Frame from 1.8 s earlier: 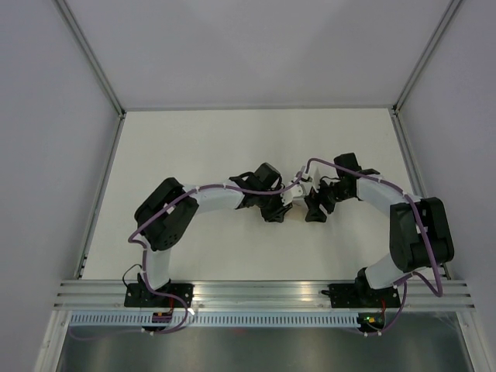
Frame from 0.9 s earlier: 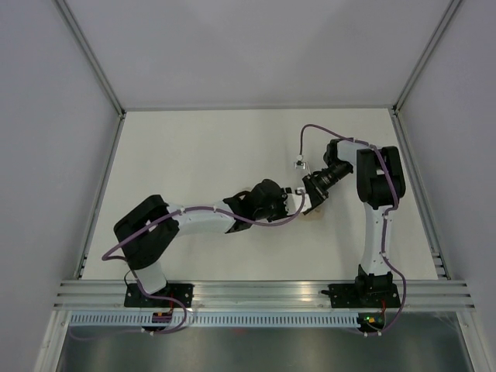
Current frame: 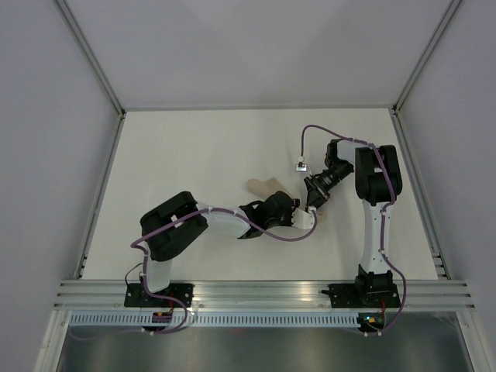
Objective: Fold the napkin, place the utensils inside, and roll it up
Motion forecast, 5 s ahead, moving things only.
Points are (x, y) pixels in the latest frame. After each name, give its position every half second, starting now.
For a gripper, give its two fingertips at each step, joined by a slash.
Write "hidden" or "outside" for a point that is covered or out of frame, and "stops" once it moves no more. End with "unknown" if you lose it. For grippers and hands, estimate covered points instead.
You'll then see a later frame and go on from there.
rolled beige napkin: (284, 200) (285, 199) (286, 197) (291, 203) (295, 208) (294, 212) (288, 215) (285, 217) (286, 213) (285, 205) (283, 199)
robot's left gripper: (286, 202)/(287, 212) (287, 198)/(288, 211) (291, 201)/(291, 204) (293, 202)/(293, 205) (294, 207)/(294, 211) (295, 214)/(295, 218) (293, 220)/(293, 224) (290, 215)/(291, 221) (278, 183)/(282, 188) (248, 166)/(257, 169) (248, 184)/(258, 184)
robot's right gripper: (306, 214)/(307, 214) (306, 214)/(307, 214) (307, 214)/(309, 213) (309, 206)/(314, 201) (332, 187)/(341, 179) (313, 219)/(320, 199) (300, 232)/(303, 213) (301, 226)/(302, 219) (299, 221)/(300, 215) (295, 211)/(297, 207) (285, 208)/(287, 207)

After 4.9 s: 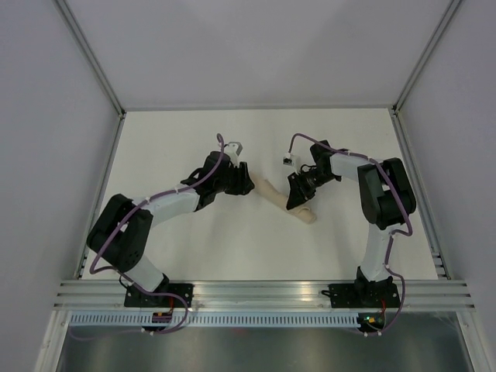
rolled beige napkin: (284, 199) (280, 200) (277, 200) (276, 199) (275, 197) (274, 194) (274, 191) (273, 186) stops
robot's left gripper: (245, 184)/(254, 185) (252, 188)/(262, 188) (254, 189)/(266, 188) (253, 189)/(266, 187) (259, 186)/(269, 184) (263, 182)/(272, 180) (264, 177)/(273, 177) (265, 171)/(274, 174) (267, 169)/(277, 174) (267, 168)/(278, 174) (269, 156)/(281, 162)
robot's right gripper: (288, 208)/(290, 206) (282, 207)/(284, 207) (278, 206)/(280, 206) (276, 204)/(278, 205) (276, 204)/(278, 205) (276, 201)/(283, 201) (286, 193)/(295, 190) (290, 192)/(300, 189) (296, 190)/(305, 187) stops

